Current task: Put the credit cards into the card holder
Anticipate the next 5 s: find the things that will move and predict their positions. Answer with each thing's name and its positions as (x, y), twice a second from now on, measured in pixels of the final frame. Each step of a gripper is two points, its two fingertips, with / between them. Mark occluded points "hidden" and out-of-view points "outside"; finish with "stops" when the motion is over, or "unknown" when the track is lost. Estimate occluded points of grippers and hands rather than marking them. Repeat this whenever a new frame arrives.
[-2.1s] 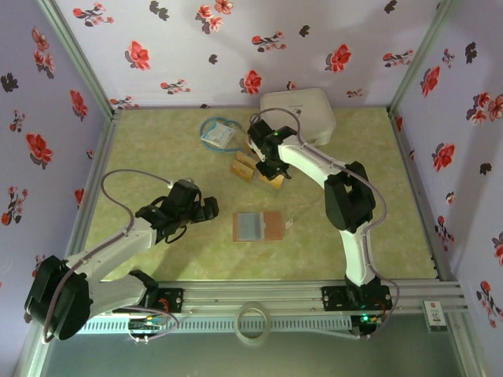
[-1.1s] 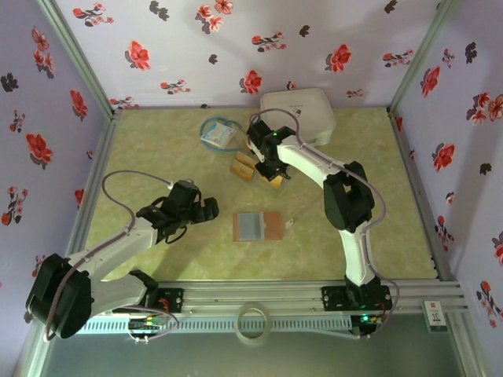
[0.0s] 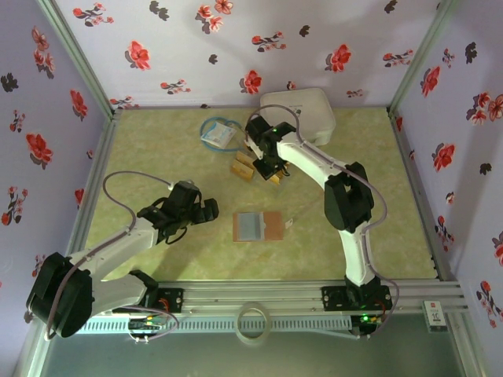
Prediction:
gold credit card: (270, 176) (272, 172) (274, 167) (272, 176) (273, 203) (273, 209) (272, 211) (271, 214) (270, 215) (267, 217) (265, 219)
robot's left gripper: (186, 213)/(212, 207) (185, 213)/(212, 207) (184, 208)/(212, 203) (187, 208)/(215, 204) (201, 212)/(228, 214) (211, 211)/(238, 216) (216, 215)/(242, 223) (215, 217)/(241, 225) stops
robot's right gripper: (271, 172)/(271, 172) (270, 167)/(270, 167) (273, 160)/(273, 160) (283, 179)/(283, 179) (280, 204)/(280, 204) (280, 209)/(280, 209) (279, 211)/(279, 211) (278, 215)/(278, 215) (276, 215)/(276, 215) (273, 216)/(273, 216) (272, 219)/(272, 219)

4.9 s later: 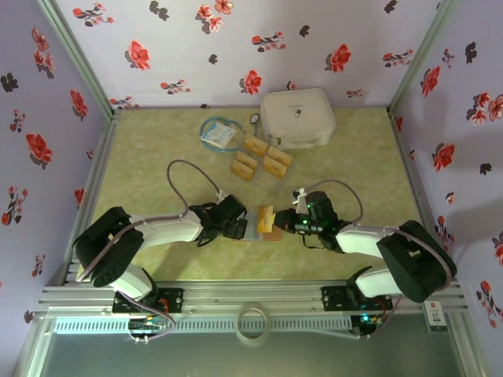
gold credit card: (266, 219) (264, 218) (263, 218) (263, 220) (262, 221) (262, 223) (262, 225) (262, 226) stops
robot's right gripper: (273, 219)/(273, 219) (271, 218)/(271, 218) (270, 217)/(270, 217) (269, 219)/(269, 219) (268, 220)/(268, 220) (269, 224)/(269, 224) (270, 225)/(270, 225) (270, 227)/(270, 227) stops

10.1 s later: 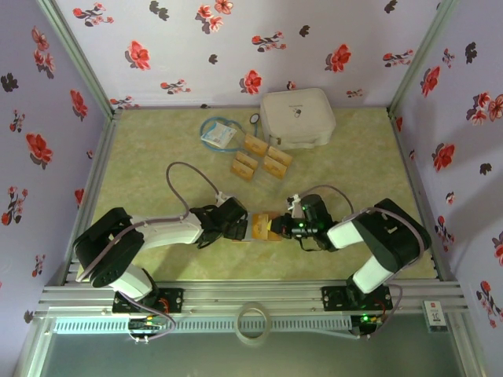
gold credit card: (260, 226) (258, 226) (258, 225) (259, 225) (259, 225) (259, 225) (255, 226) (250, 227) stops
robot's left gripper: (213, 220)/(240, 226) (213, 220)/(240, 225) (208, 221)/(235, 226) (197, 220)/(225, 222) stops
robot's right gripper: (268, 227)/(268, 227) (265, 226)/(266, 226) (259, 219)/(268, 223) (261, 213)/(271, 216) (272, 214)/(272, 214) (269, 220)/(269, 220) (264, 221)/(264, 221) (256, 222)/(256, 222) (252, 219)/(252, 219) (258, 219)/(258, 219) (259, 222)/(259, 222)

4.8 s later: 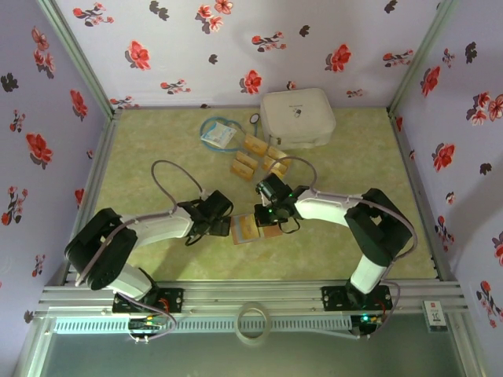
robot's left gripper: (195, 221)/(222, 224) (197, 220)/(224, 223) (198, 220)/(225, 224) (198, 220)/(225, 224) (197, 220)/(224, 223) (195, 223)/(222, 226) (196, 224)/(223, 227) (194, 219)/(222, 222) (190, 209)/(219, 209) (208, 214)/(233, 212) (215, 216)/(239, 213)
robot's right gripper: (259, 220)/(259, 220) (258, 222)/(258, 222) (253, 222)/(253, 222) (250, 224)/(250, 224) (252, 222)/(252, 222) (255, 227)/(255, 227) (251, 229)/(251, 229) (250, 221)/(275, 218) (279, 197)/(308, 196) (279, 216)/(296, 215) (283, 216)/(285, 216)

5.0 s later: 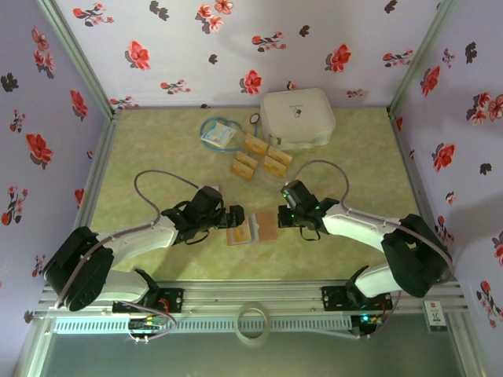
robot's left gripper: (215, 216)/(240, 213) (220, 219)/(244, 216) (223, 219)/(247, 215) (226, 213)/(250, 210) (249, 208)/(271, 205) (256, 212)/(278, 207) (252, 211)/(274, 205) (232, 197)/(254, 188) (210, 195)/(232, 185) (212, 201)/(237, 197) (223, 204)/(248, 207)
robot's right gripper: (284, 216)/(284, 216) (283, 217)/(283, 217) (283, 218)/(283, 218) (281, 218)/(281, 218) (281, 217)/(281, 217) (285, 214)/(293, 214) (286, 214)/(291, 214) (254, 225)/(257, 224) (248, 229)/(249, 229) (261, 230)/(261, 230) (262, 232)/(262, 232)

